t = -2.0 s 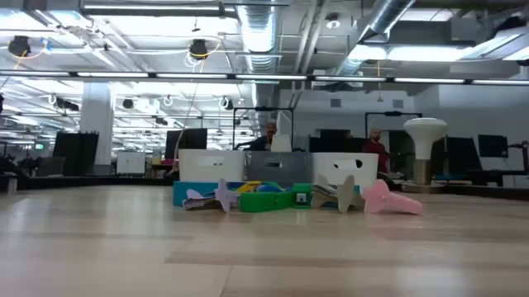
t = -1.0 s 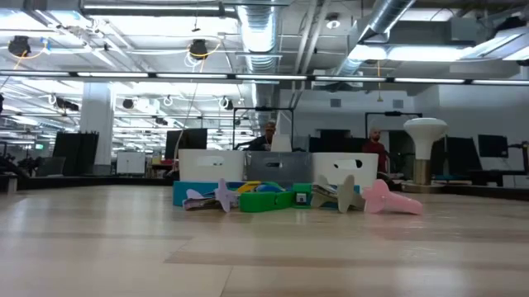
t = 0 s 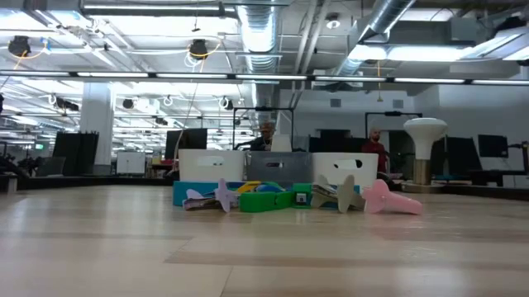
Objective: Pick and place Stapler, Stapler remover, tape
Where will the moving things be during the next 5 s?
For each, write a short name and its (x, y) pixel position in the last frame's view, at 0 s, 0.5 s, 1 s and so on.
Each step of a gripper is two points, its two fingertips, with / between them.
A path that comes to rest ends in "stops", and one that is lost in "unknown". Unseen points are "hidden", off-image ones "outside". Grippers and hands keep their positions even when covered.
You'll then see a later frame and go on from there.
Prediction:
teal tape roll: (334, 196) (334, 196) (334, 196) (334, 196) (334, 196) (334, 196) (334, 196) (331, 192) (333, 192) (335, 194) (340, 179)
robot's left gripper: outside outside (167, 6)/(167, 6) (171, 29)/(171, 29) (178, 31)/(178, 31) (178, 26)/(178, 26) (178, 23)/(178, 23) (178, 18)/(178, 17) stops
robot's right gripper: outside outside outside outside (361, 73)/(361, 73) (353, 135)/(354, 139) (328, 154)/(331, 162) (334, 182)/(334, 185) (337, 186)/(338, 187) (334, 202)/(335, 202) (340, 192)/(340, 192)

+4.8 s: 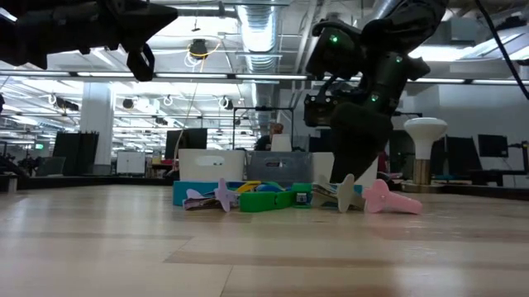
teal tape roll: (336, 196) (345, 155) (330, 111) (331, 112) (337, 130) (342, 149) (346, 164) stops
robot's right gripper: (336, 205)/(336, 205) (338, 164)/(338, 165) (324, 119)/(325, 119) (333, 118)/(335, 118) (339, 161)/(341, 161) (341, 167)/(343, 167) (348, 170)/(350, 170) (353, 172)/(354, 172) stops

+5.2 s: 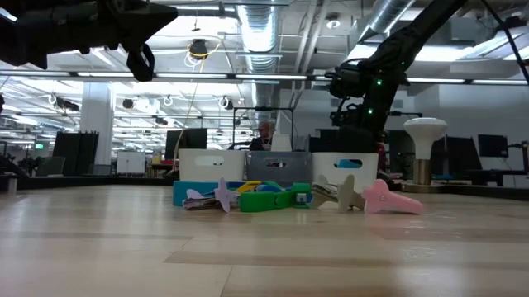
robot's left gripper: (178, 14)/(178, 14) (178, 14)/(178, 14) (178, 14)/(178, 14) (178, 14)/(178, 14) (178, 14)/(178, 14) (178, 14)/(178, 14) (177, 18)/(177, 18) (165, 59)/(165, 59) (159, 77)/(159, 76) stops
robot's right gripper: (352, 172)/(354, 172) (353, 173)/(355, 172) (355, 174)/(357, 173) (352, 173)/(357, 172) (346, 165)/(351, 162) (316, 108)/(321, 109) (274, 82)/(276, 85) (266, 121)/(266, 123) (237, 148)/(238, 149) (231, 170)/(231, 169) (239, 180)/(240, 179)

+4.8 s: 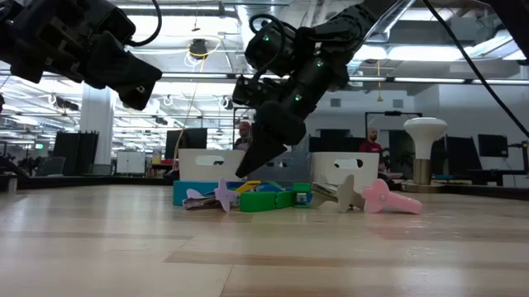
dark blue tape roll: (244, 191) (244, 191) (244, 191) (244, 191) (244, 191) (249, 156) (256, 113) (267, 64) (302, 38) (332, 93) (334, 141)
robot's right gripper: (238, 175)/(238, 174) (239, 194)/(239, 193) (240, 204)/(240, 202) (240, 203)/(240, 202) (236, 192)/(236, 192) (244, 182)/(245, 182) (245, 151)/(246, 151) (263, 64)/(263, 66) (296, 35)/(296, 38) (331, 99)/(332, 100) (328, 147)/(331, 147)

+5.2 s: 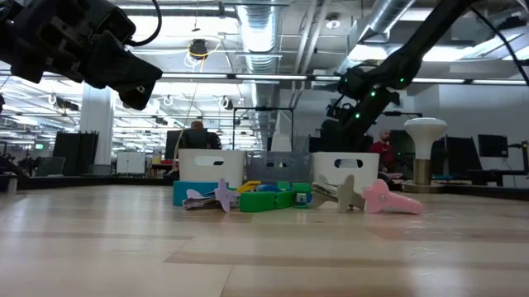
robot's left gripper: (160, 75)/(160, 75) (160, 75)/(160, 75) (160, 75)/(160, 75) (160, 75)/(160, 75) (160, 75)/(160, 75) (160, 75)/(160, 75) (160, 75)/(160, 75) (161, 73)/(160, 72) (175, 59)/(175, 59) (183, 72)/(182, 71) (195, 82)/(189, 76)
robot's right gripper: (326, 160)/(328, 160) (321, 164)/(323, 164) (325, 170)/(328, 170) (326, 184)/(328, 183) (324, 184)/(330, 183) (324, 173)/(333, 172) (321, 135)/(330, 136) (304, 113)/(308, 116) (333, 126)/(332, 125) (349, 140)/(347, 137) (348, 140)/(347, 137)

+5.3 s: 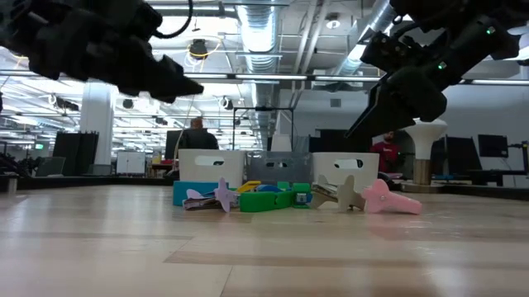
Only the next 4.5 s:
robot's left gripper: (202, 93)/(193, 90) (190, 146)/(180, 143) (201, 173)/(183, 176) (186, 178)/(168, 183) (184, 176)/(163, 182) (198, 151)/(176, 151) (191, 201)/(165, 207) (179, 187)/(171, 189) (238, 37)/(236, 36) outside
robot's right gripper: (348, 140)/(347, 137) (348, 140)/(347, 137) (347, 139)/(346, 136) (347, 138)/(346, 135) (347, 138)/(346, 135) (347, 137)/(345, 135) (347, 137)/(345, 135) (347, 137)/(345, 135) (321, 98)/(324, 103) (306, 54)/(309, 60)

